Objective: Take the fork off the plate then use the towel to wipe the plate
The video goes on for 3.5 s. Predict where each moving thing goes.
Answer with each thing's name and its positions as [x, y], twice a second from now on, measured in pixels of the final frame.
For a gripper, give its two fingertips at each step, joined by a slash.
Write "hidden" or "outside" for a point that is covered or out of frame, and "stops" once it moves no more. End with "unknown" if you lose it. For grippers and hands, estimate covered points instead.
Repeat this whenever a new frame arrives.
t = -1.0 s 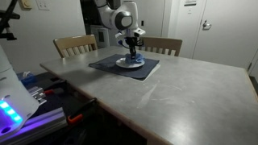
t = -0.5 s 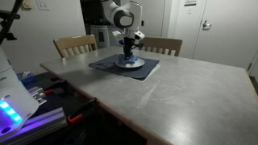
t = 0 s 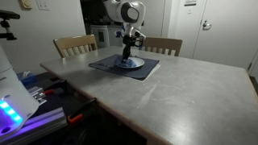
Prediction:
blue towel: [125, 63] [127, 64] [129, 62] [131, 56] [128, 47] [122, 50] [119, 52] [117, 55]
gripper: [123, 65]/[123, 64] [125, 67]/[125, 67] [129, 65]/[129, 65] [130, 55]/[129, 55] [128, 47]/[127, 47] [122, 49]/[121, 49] [117, 53]/[116, 53] [116, 56]/[115, 56]

